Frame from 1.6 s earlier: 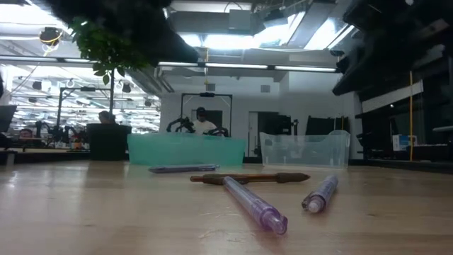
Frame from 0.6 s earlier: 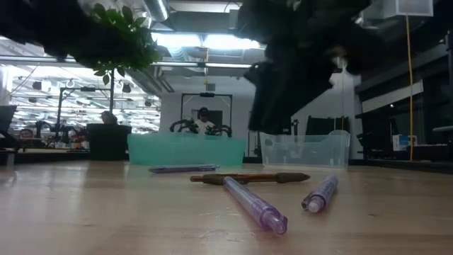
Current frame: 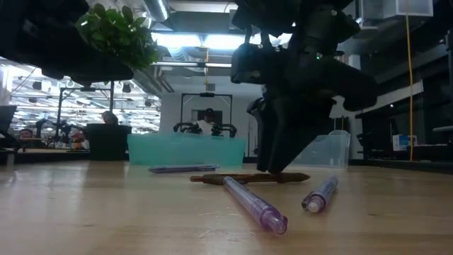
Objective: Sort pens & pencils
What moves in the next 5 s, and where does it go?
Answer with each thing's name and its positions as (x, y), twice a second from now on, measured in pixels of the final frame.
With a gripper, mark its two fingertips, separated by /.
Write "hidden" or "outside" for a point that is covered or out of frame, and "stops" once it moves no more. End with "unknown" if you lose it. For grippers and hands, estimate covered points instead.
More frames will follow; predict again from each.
brown pen: (250, 178) (249, 177) (252, 163) (259, 128) (267, 93) (286, 69) (300, 76) (308, 80) (308, 90) (308, 101) (304, 118)
robot's left gripper: (133, 75)/(131, 73) (132, 74)/(129, 71) (132, 74)/(129, 72) (132, 75)/(129, 72) (133, 76)/(130, 74) (139, 80)/(137, 78) (153, 80)/(152, 78) (159, 84)/(158, 82) stops
robot's right gripper: (270, 174)/(259, 171) (275, 204)/(265, 199) (264, 198)/(263, 198) (258, 158)/(256, 158) (267, 104)/(266, 105) (290, 76)/(289, 77) (302, 82)/(301, 83) (307, 88)/(306, 89) (316, 99)/(317, 99) (311, 105)/(312, 105) (302, 122)/(303, 122)

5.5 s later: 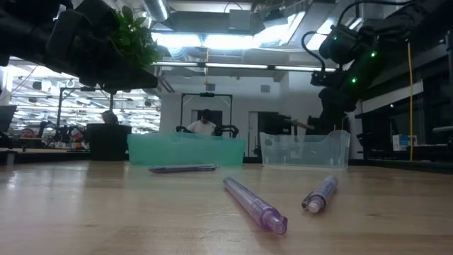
brown pen: (310, 127) (309, 142) (304, 162) stops
lavender mechanical pencil: (322, 193) (322, 193) (322, 193) (322, 193) (322, 193) (322, 194) (322, 194) (319, 190) (305, 169) (292, 147) (297, 77)
translucent purple pen: (255, 205) (255, 205) (255, 205) (255, 205) (255, 205) (255, 205) (255, 205) (246, 203) (202, 197) (157, 191) (157, 191)
robot's left gripper: (158, 84)/(157, 81) (158, 84)/(157, 82) (158, 84)/(157, 81) (158, 84)/(157, 82) (158, 84)/(157, 81) (153, 95)/(152, 92) (153, 95)/(152, 93) (153, 95)/(152, 93) (153, 95)/(152, 93) (152, 99)/(150, 97) (151, 99)/(150, 97)
robot's right gripper: (315, 134)/(315, 133) (311, 150)/(312, 149) (296, 132)/(296, 135) (290, 95)/(283, 98) (306, 152)/(290, 151) (323, 174)/(297, 169) (340, 203)/(309, 194) (333, 222)/(325, 220) (327, 211)/(321, 210) (315, 159)/(310, 158) (311, 79)/(307, 81)

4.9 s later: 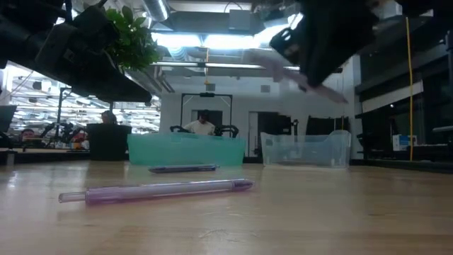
lavender mechanical pencil: (297, 78) (296, 74) (300, 89) (294, 95) (306, 101) (309, 107) (304, 117) (297, 129) (300, 134) (307, 137) (307, 157)
robot's right gripper: (313, 90)/(309, 91) (305, 88)/(302, 89) (302, 103)/(300, 104) (293, 102)/(293, 103) (304, 108)/(305, 108) (308, 114)/(309, 114) (302, 120)/(304, 120) (296, 134)/(297, 134) (303, 140)/(304, 140) (312, 143)/(313, 143) (311, 143)/(313, 143)

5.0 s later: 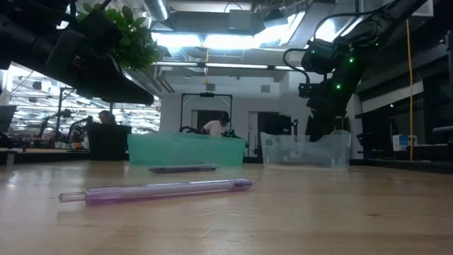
translucent purple pen: (157, 191) (157, 191) (157, 191) (157, 191) (157, 191) (157, 191) (144, 191) (117, 185) (88, 177) stops
robot's left gripper: (154, 101)/(153, 100) (157, 84)/(154, 82) (157, 72)/(154, 68) (176, 70)/(174, 67) (199, 105)/(200, 102) (203, 127)/(205, 124) (196, 177)/(200, 175) (156, 214)/(158, 216) (160, 151)/(161, 152) (112, 153)/(115, 156) (120, 157)/(124, 161)
robot's right gripper: (311, 143)/(313, 143) (306, 134)/(309, 133) (299, 114)/(300, 117) (299, 106)/(296, 110) (326, 103)/(321, 107) (332, 100)/(326, 103) (342, 96)/(335, 99) (346, 94)/(337, 96) (344, 94)/(336, 96) (345, 94)/(337, 96) (350, 97)/(341, 99)

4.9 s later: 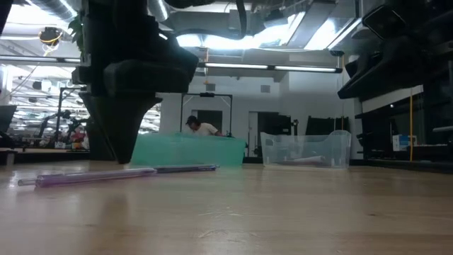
translucent purple pen: (88, 177) (88, 177) (88, 177) (86, 176) (86, 176) (94, 171) (113, 141) (137, 77) (180, 76) (199, 73) (227, 76)
robot's left gripper: (119, 157)/(124, 161) (117, 158)/(121, 162) (117, 157)/(121, 161) (102, 173)/(105, 177) (95, 196)/(96, 199) (106, 191)/(105, 193) (121, 155)/(120, 156) (148, 80)/(147, 79) (185, 74)/(185, 73) (204, 68)/(204, 67) (232, 71)/(232, 70)
robot's right gripper: (348, 97)/(339, 99) (353, 97)/(342, 100) (359, 97)/(347, 99) (359, 97)/(347, 99) (359, 97)/(348, 100) (362, 104)/(351, 106) (363, 106)/(352, 109) (371, 103)/(358, 107) (369, 70)/(354, 76) (311, 55)/(304, 62) (277, 53)/(274, 59)

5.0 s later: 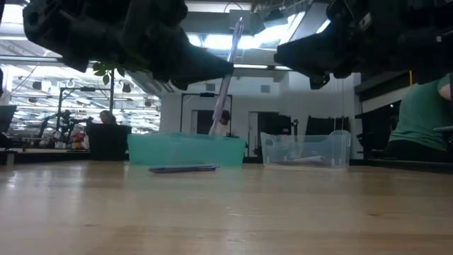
translucent purple pen: (227, 76) (252, 75) (270, 65) (271, 68) (272, 71) (282, 77) (297, 84) (313, 92) (321, 98) (314, 108) (316, 112)
robot's left gripper: (232, 71)/(232, 70) (255, 72)/(255, 72) (273, 62)/(273, 61) (276, 61)/(276, 60) (273, 76)/(275, 68) (261, 106)/(263, 103) (254, 110)/(254, 109) (253, 101)/(252, 98) (256, 96)/(254, 93) (255, 97)/(254, 94) (253, 102)/(251, 100)
robot's right gripper: (277, 53)/(274, 59) (269, 40)/(262, 53) (269, 44)/(261, 57) (266, 51)/(264, 53) (266, 53)/(265, 55) (264, 62)/(263, 63) (275, 81)/(275, 82) (307, 83)/(307, 83) (314, 91)/(315, 91) (305, 105)/(307, 104) (306, 107)/(307, 107)

